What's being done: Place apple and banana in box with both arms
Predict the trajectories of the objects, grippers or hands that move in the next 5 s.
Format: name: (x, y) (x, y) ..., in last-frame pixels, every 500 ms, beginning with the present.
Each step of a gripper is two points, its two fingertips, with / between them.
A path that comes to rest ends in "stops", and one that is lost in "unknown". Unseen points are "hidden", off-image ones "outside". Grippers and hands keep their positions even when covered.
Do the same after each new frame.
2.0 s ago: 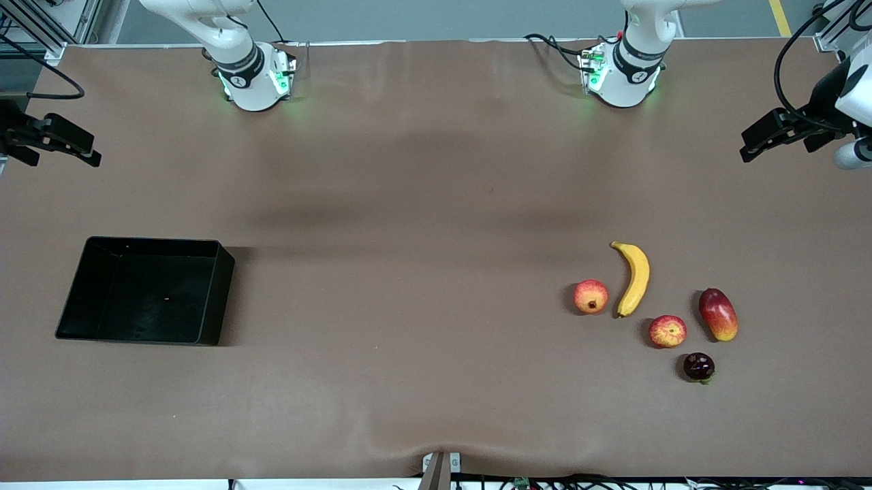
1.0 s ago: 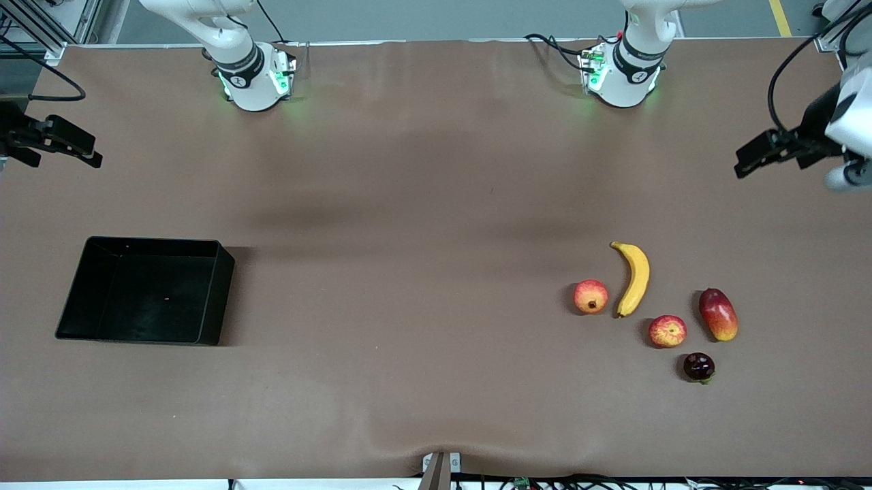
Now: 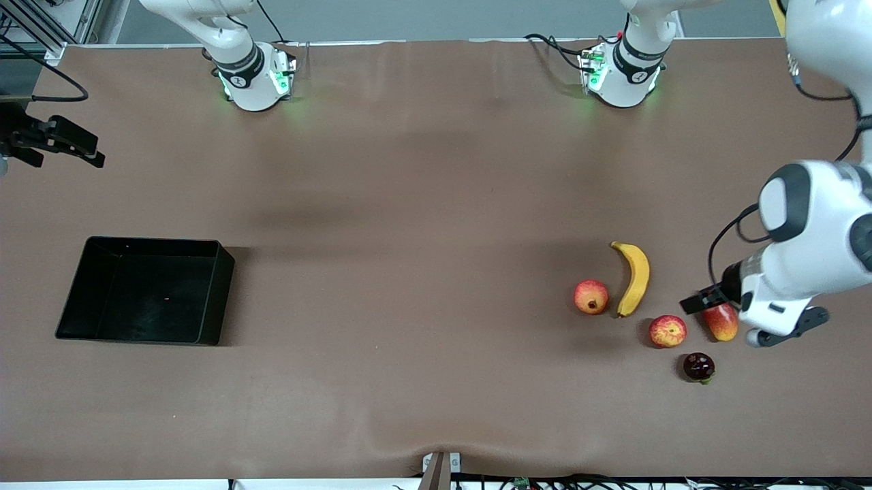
black box: (146, 291) (146, 291) (146, 291) (146, 291) (146, 291) (146, 291) (146, 291) (147, 291) (156, 292) (218, 298) (313, 284)
red apple: (668, 331) (668, 331) (668, 331) (668, 331) (668, 331) (668, 331) (671, 323) (678, 306) (678, 288) (662, 271) (643, 260)
robot's left gripper: (684, 307)/(721, 290) (664, 331)/(694, 309) (664, 342)/(692, 320) (663, 347)/(690, 324) (665, 345)/(684, 328) (665, 345)/(684, 328) (669, 336)/(690, 320) (678, 322)/(701, 305) (677, 301)/(702, 285) (658, 283)/(686, 267) (640, 272)/(669, 258)
robot's right gripper: (44, 162)/(100, 162) (56, 169)/(112, 168) (81, 188)/(134, 187) (50, 213)/(99, 217) (36, 252)/(78, 258) (41, 283)/(82, 286) (56, 292)/(93, 295) (78, 293)/(85, 293) (89, 297)/(91, 297) (137, 315)/(139, 314) (240, 300)/(242, 300)

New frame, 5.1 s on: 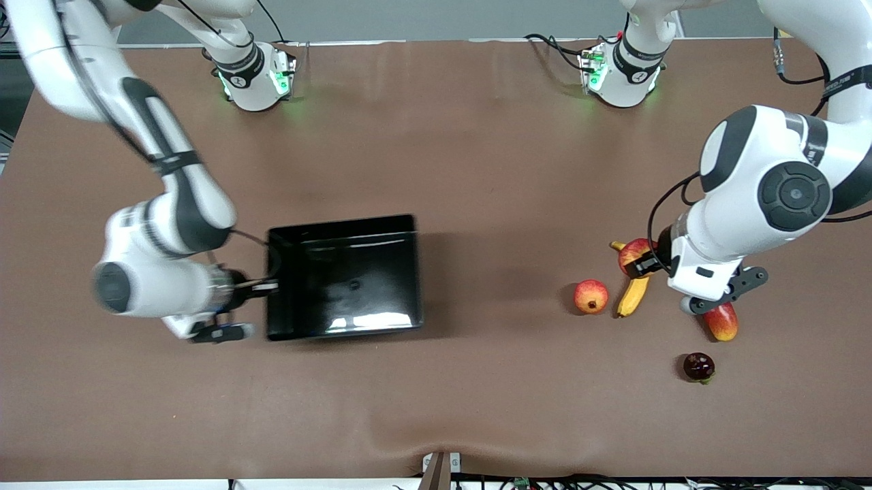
black box: (343, 278) (422, 257) (464, 245) (478, 242) stops
red apple: (638, 257) (604, 249) (569, 249) (536, 252) (521, 250) (512, 244) (505, 240) (505, 240) (507, 240) hidden hidden
robot's left gripper: (634, 270)/(663, 256) (597, 259)/(626, 244) (560, 262)/(587, 247) (527, 266)/(552, 249) (513, 262)/(535, 247) (502, 253)/(523, 238) (498, 243)/(518, 229) (499, 245)/(519, 230) (501, 247)/(520, 232) (501, 248)/(521, 232) (497, 254)/(524, 231)
robot's right gripper: (273, 290)/(275, 290) (357, 259)/(359, 259) (396, 247)/(398, 247) (410, 240)/(413, 240) (398, 241)/(422, 240) (391, 241)/(427, 239) (362, 265)/(400, 263) (266, 275)/(308, 272) (160, 258)/(211, 253) (74, 214)/(129, 212) (25, 164)/(85, 165)

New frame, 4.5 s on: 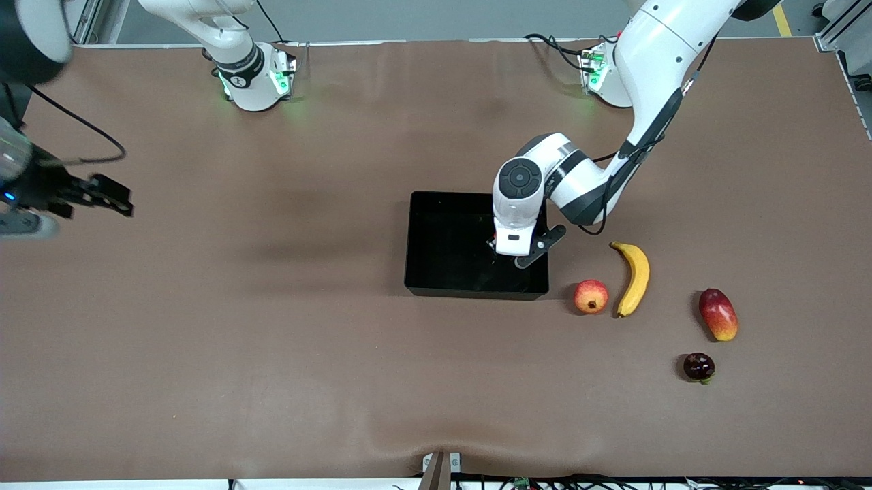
yellow banana: (634, 278) (634, 278) (634, 278) (634, 278) (634, 278) (634, 278) (635, 278) (637, 279) (611, 270) (579, 259) (548, 248)
robot's left gripper: (501, 248)/(521, 232) (497, 254)/(524, 231) (514, 261)/(543, 236) (577, 286)/(611, 263) (642, 284)/(680, 269) (626, 284)/(661, 275) (630, 281)/(664, 277) (630, 280)/(655, 277) (644, 279)/(659, 279) (628, 256)/(645, 255) (546, 245)/(562, 243)
robot's right gripper: (74, 214)/(129, 212) (25, 164)/(85, 165) (27, 172)/(83, 172) (31, 174)/(87, 174) (31, 176)/(88, 175) (40, 177)/(96, 176) stops

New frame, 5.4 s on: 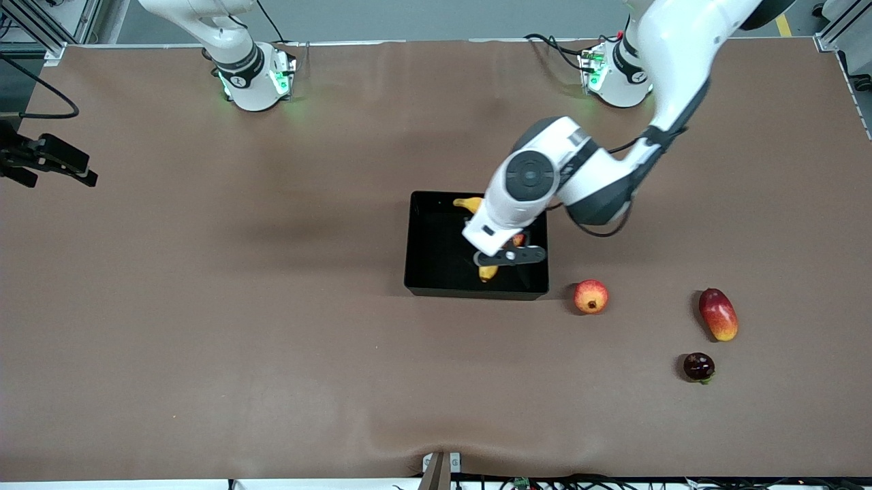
yellow banana: (485, 237) (467, 239) (459, 245) stops
robot's left gripper: (485, 233)/(500, 231) (467, 233)/(482, 231) (457, 239)/(471, 238) (457, 243)/(470, 242) (444, 254)/(478, 250) (498, 265)/(540, 256) (616, 257)/(669, 247) (676, 219)/(739, 212) (731, 183)/(796, 180) (739, 161)/(803, 157) (726, 155)/(787, 153)

